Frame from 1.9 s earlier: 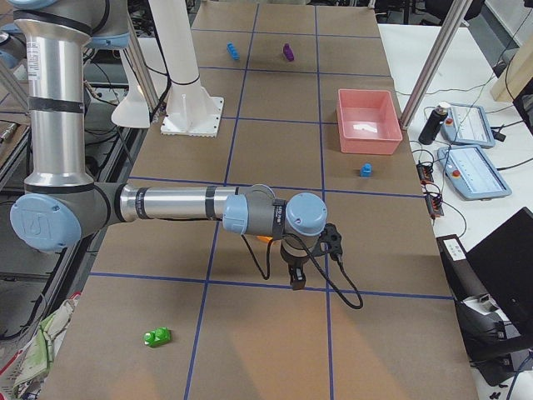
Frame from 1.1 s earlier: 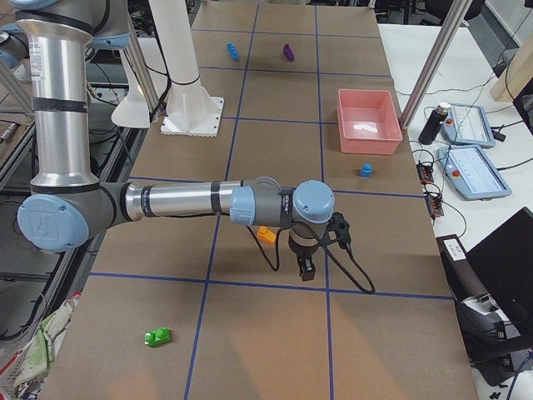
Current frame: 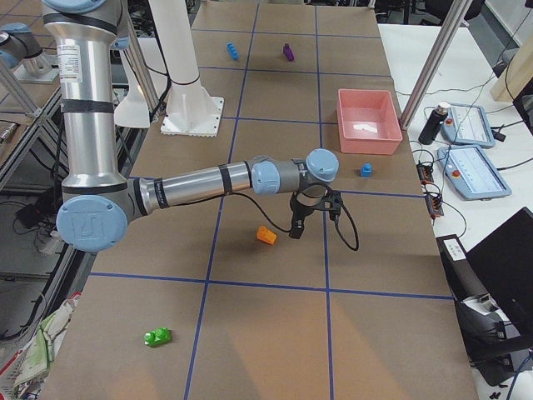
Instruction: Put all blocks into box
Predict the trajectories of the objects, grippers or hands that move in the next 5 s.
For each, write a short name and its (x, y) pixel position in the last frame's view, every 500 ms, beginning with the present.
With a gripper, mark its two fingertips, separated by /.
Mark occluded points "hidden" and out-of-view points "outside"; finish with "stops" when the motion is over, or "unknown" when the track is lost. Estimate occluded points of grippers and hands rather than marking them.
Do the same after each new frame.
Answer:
orange block: (266, 236) (266, 236) (266, 236) (266, 236) (266, 236) (266, 236) (274, 225) (298, 195) (323, 165) (332, 141) (335, 127)
robot's left gripper: (308, 1)/(305, 7) (309, 1)/(306, 8) (310, 1)/(306, 8) (310, 1)/(307, 8) (311, 1)/(307, 8) (312, 1)/(308, 7) (313, 1)/(309, 7) (311, 12)/(305, 19) (299, 32)/(289, 39) (291, 44)/(281, 50) (293, 47)/(283, 53)
robot's right gripper: (295, 212)/(293, 236) (277, 212)/(275, 234) (269, 217)/(267, 238) (266, 221)/(264, 241) (269, 224)/(267, 245) (268, 231)/(266, 244) (271, 226)/(270, 234) (296, 204)/(295, 213) (324, 165)/(324, 174) (336, 136)/(336, 144) (336, 125)/(336, 134)

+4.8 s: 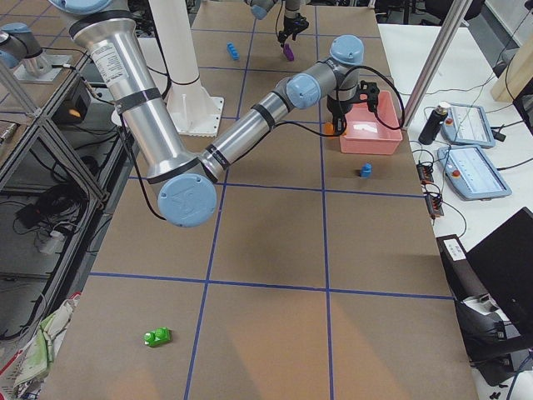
orange block: (335, 128) (335, 125) (335, 122) (338, 118) (348, 111) (358, 105) (364, 115) (354, 132) hidden hidden hidden
purple block: (288, 53) (288, 53) (288, 53) (289, 51) (291, 46) (294, 40) (306, 34) (325, 30) (339, 49) (353, 70) (367, 90)
robot's left gripper: (293, 45)/(282, 51) (293, 51)/(283, 58) (293, 56)/(283, 61) (284, 55)/(279, 57) (279, 47)/(275, 49) (289, 41)/(286, 43) (300, 34)/(298, 36) (317, 31)/(317, 33) (347, 48)/(347, 49) (363, 76)/(364, 78) (363, 92)/(365, 95)
robot's right gripper: (336, 128)/(336, 136) (336, 123)/(337, 131) (337, 119)/(338, 127) (337, 118)/(337, 126) (337, 116)/(338, 124) (356, 102)/(358, 109) (367, 112)/(370, 118) (366, 117)/(370, 127) (376, 127)/(382, 144) (376, 157)/(384, 174) (369, 161)/(377, 178)

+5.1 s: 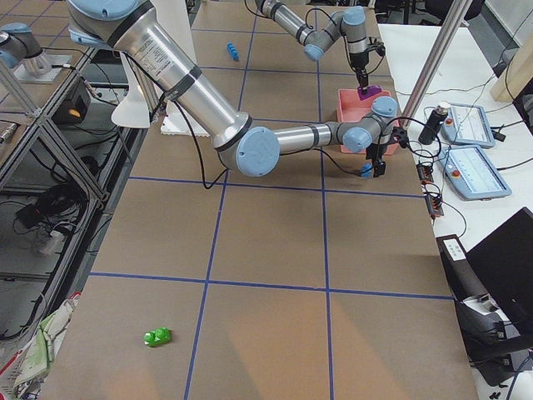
purple block: (369, 93) (362, 108) (360, 114) stops
robot's left gripper: (363, 93)/(364, 96) (361, 97)/(363, 100) (359, 92)/(363, 100) (360, 91)/(364, 98) (359, 87)/(363, 94) (349, 66)/(352, 73) (322, 47)/(322, 55) (296, 39)/(293, 47) (268, 43)/(261, 52) (254, 44)/(244, 52) (243, 47)/(231, 53)
robot's right gripper: (369, 161)/(376, 177) (366, 160)/(373, 175) (363, 163)/(369, 177) (363, 168)/(367, 177) (370, 163)/(373, 169) (382, 133)/(383, 140) (374, 116)/(376, 122) (372, 111)/(375, 124) (370, 116)/(372, 132) (357, 134)/(358, 151) (341, 153)/(343, 171)

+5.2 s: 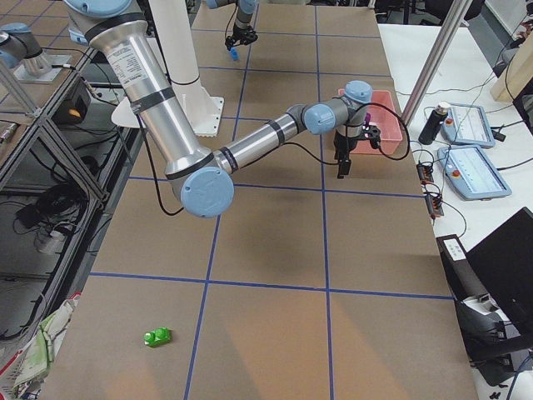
long blue block: (233, 52) (233, 52) (233, 52) (232, 52) (232, 52) (231, 51) (236, 45) (241, 39) (251, 33) (268, 29) (284, 25)
robot's left gripper: (241, 48)/(229, 54) (238, 49)/(227, 55) (238, 51)/(227, 56) (237, 52)/(226, 57) (237, 55)/(226, 60) (233, 56)/(229, 58) (230, 48)/(226, 50) (237, 41)/(233, 42) (256, 38)/(254, 40) (275, 35)/(273, 37) (291, 28)/(290, 30)
robot's right gripper: (337, 160)/(340, 178) (322, 179)/(325, 198) (302, 209)/(306, 230) (287, 232)/(292, 255) (276, 250)/(280, 275) (267, 261)/(271, 288) (249, 275)/(252, 303) (215, 290)/(218, 320) (187, 305)/(191, 336) (167, 314)/(169, 345) (160, 328)/(161, 360)

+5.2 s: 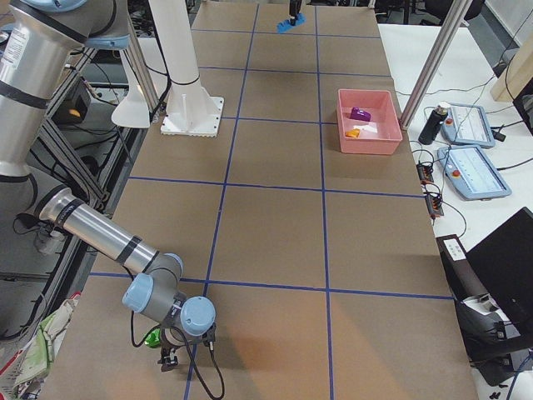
long blue block: (291, 23) (291, 23) (291, 23) (297, 28) (318, 45) (339, 63) (356, 79) (364, 90) (363, 105) (360, 120) (359, 128)
green block: (157, 338) (157, 338) (157, 338) (159, 337) (163, 334) (168, 331) (184, 326) (232, 313) (283, 246) (334, 173) (365, 125)
robot's left gripper: (293, 27)/(292, 29) (294, 27)/(293, 29) (294, 28)/(293, 29) (296, 28)/(294, 30) (314, 36)/(313, 38) (341, 65)/(342, 67) (361, 80)/(362, 83) (367, 91)/(368, 94) (361, 89)/(364, 97) (358, 71)/(362, 79) (347, 36)/(347, 47)
robot's right gripper: (160, 329)/(161, 361) (165, 323)/(165, 355) (164, 322)/(165, 353) (158, 328)/(158, 350) (157, 332)/(157, 344) (165, 325)/(165, 337) (180, 320)/(181, 333) (232, 308)/(235, 320) (306, 248)/(312, 259) (351, 163)/(357, 171) (364, 118)/(368, 125)

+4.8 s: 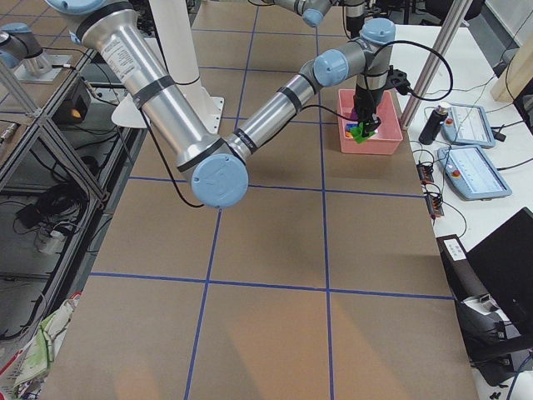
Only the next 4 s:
green block: (363, 132) (368, 117) hidden hidden hidden hidden hidden hidden hidden
robot's left gripper: (353, 51)/(355, 61) (338, 24)/(336, 35) (325, 12)/(320, 23) (321, 7)/(318, 18) outside/(318, 5) outside/(311, 1) outside outside/(302, 4) outside/(302, 3)
robot's right gripper: (361, 130)/(365, 136) (368, 114)/(371, 121) (367, 110)/(370, 118) (375, 105)/(381, 121) (376, 125)/(380, 144) (339, 186)/(344, 210) (302, 243)/(306, 271) (294, 255)/(295, 286) (290, 257)/(290, 288)

